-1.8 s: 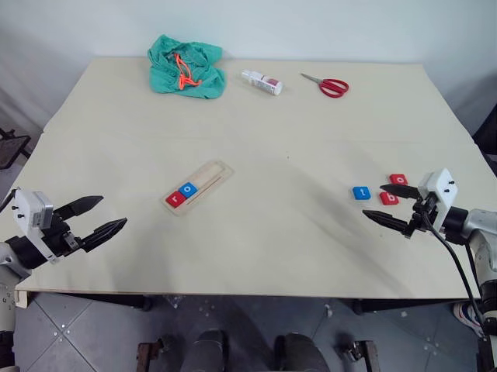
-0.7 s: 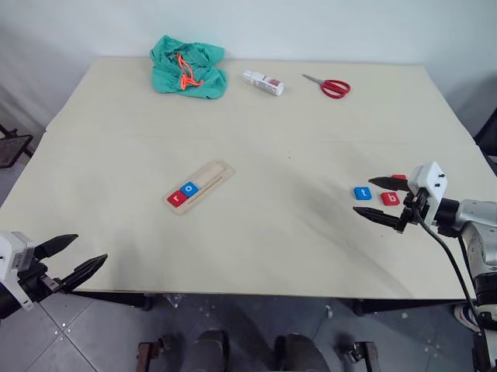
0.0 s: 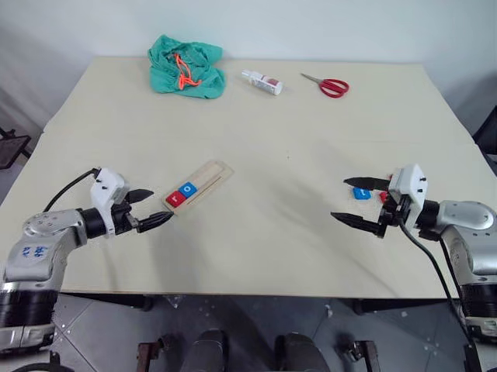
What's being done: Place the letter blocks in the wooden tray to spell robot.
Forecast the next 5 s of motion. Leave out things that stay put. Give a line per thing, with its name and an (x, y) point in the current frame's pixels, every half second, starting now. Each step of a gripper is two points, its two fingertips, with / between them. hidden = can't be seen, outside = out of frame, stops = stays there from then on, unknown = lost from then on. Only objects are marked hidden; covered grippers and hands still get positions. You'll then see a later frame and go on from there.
wooden tray: (197, 188) (199, 187) (224, 203) (249, 220) (271, 234) (278, 238) stops
red letter r block: (175, 199) (179, 200) (199, 212) (219, 223) (237, 233) (246, 234) stops
blue letter o block: (188, 190) (190, 190) (212, 205) (234, 219) (254, 232) (263, 234) stops
left gripper: (154, 192)/(174, 213) (176, 191)/(193, 210) (198, 202)/(210, 224) (221, 212)/(226, 238) (242, 221)/(242, 250) (249, 221)/(247, 251) (243, 210)/(243, 244) (238, 200)/(241, 236) (229, 208)/(233, 246) (226, 213)/(229, 251) (227, 215)/(230, 253)
right gripper: (343, 181)/(330, 213) (342, 184)/(328, 216) (346, 191)/(333, 225) (349, 198)/(339, 233) (355, 206)/(346, 242) (365, 209)/(354, 245) (387, 203)/(369, 234) (427, 204)/(396, 224) (448, 217)/(413, 232) (442, 214)/(407, 228) (429, 206)/(397, 217)

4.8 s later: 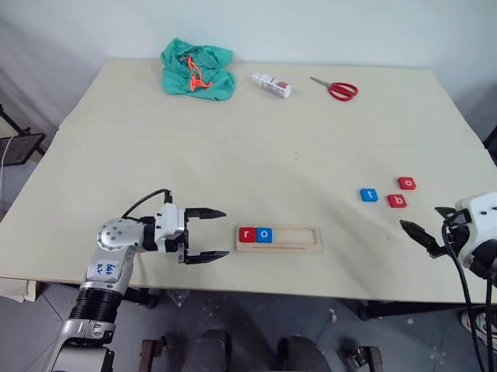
red letter b block: (397, 201) (394, 200) (392, 198) (386, 200) (370, 219) (359, 233) (352, 232) (347, 234) (342, 235) stops
left gripper: (227, 215)/(230, 253) (228, 215)/(231, 253) (230, 215)/(232, 254) (230, 215)/(233, 254) (229, 215)/(231, 255) (230, 215)/(230, 255) (229, 215)/(229, 255) (229, 216)/(229, 256) (228, 217)/(228, 257) (224, 218)/(224, 258) (221, 219)/(221, 259)
right gripper: (434, 208)/(399, 220) (422, 204)/(393, 212) (409, 200)/(386, 204) (395, 199)/(378, 200) (378, 216)/(361, 219) (367, 231)/(349, 233) (362, 227)/(346, 231) (361, 219)/(348, 233) (360, 212)/(350, 234) (352, 214)/(347, 237) (346, 217)/(345, 239)

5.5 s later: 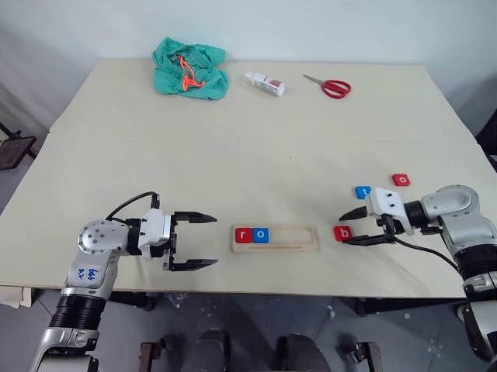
red letter b block: (342, 233) (316, 231) (289, 231) (280, 234) (278, 235) (279, 235) (278, 235) (280, 235) (271, 234) stops
left gripper: (217, 220)/(218, 260) (217, 218)/(218, 258) (218, 215)/(218, 254) (218, 212)/(220, 252) (220, 210)/(221, 249) (222, 207)/(224, 246) (222, 208)/(223, 247) (222, 210)/(223, 249) (221, 209)/(223, 248) (222, 206)/(224, 244) (228, 206)/(229, 245)
right gripper: (339, 219)/(342, 242) (314, 222)/(315, 239) (287, 222)/(286, 240) (277, 221)/(277, 242) (297, 215)/(294, 240) (334, 209)/(324, 229) (330, 215)/(324, 225) (295, 235)/(295, 237) (279, 234)/(279, 236) (310, 220)/(305, 226) (390, 202)/(361, 220)

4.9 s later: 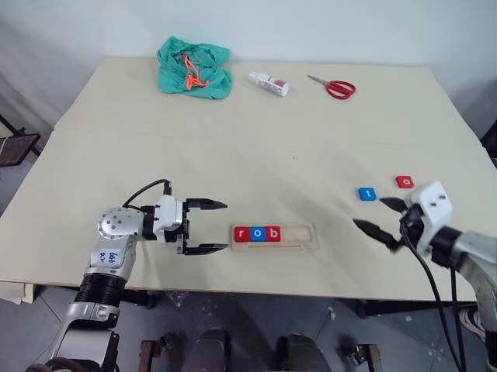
red letter o block: (405, 181) (401, 180) (402, 180) (399, 179) (398, 178) (397, 180) (392, 200) (359, 237) (351, 236) stops
right gripper: (379, 199)/(353, 219) (432, 212)/(395, 221) (433, 207)/(397, 216) (422, 184)/(389, 187) (410, 175)/(381, 174) (405, 178)/(385, 177) (400, 196)/(381, 197) (365, 232)/(346, 235) (362, 229)/(333, 233) (367, 209)/(347, 234) (359, 218)/(353, 247)

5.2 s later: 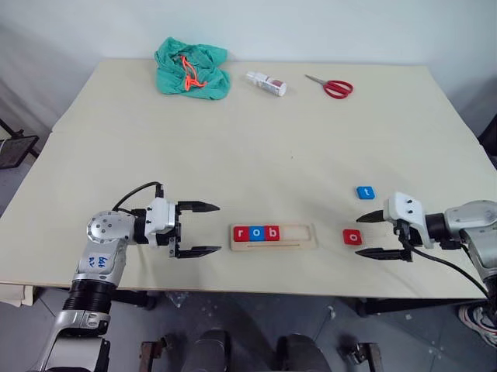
red letter o block: (352, 236) (348, 233) (332, 230) (309, 229) (289, 229) (288, 232) stops
right gripper: (356, 221)/(355, 252) (351, 223)/(350, 244) (335, 222)/(334, 239) (311, 221)/(311, 237) (291, 220)/(292, 238) (292, 215)/(294, 241) (328, 202)/(320, 232) (385, 199)/(361, 219) (387, 195)/(359, 209) (388, 192)/(358, 198) (381, 195)/(353, 197)

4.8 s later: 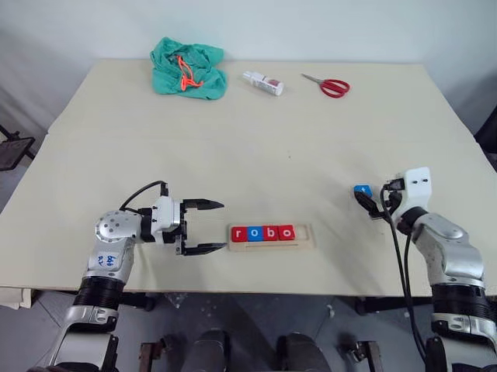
blue letter t block: (363, 191) (361, 205) (359, 219) (358, 232) (356, 233) (354, 234) (355, 235) (345, 234) (327, 233) (310, 233) (305, 234)
right gripper: (384, 190)/(354, 192) (377, 202)/(351, 204) (370, 214)/(348, 215) (365, 226)/(346, 226) (375, 217)/(356, 231) (386, 208)/(367, 236) (364, 217)/(357, 247) (347, 222)/(344, 250) (328, 223)/(326, 246) (308, 223)/(309, 242) (301, 221)/(304, 245)

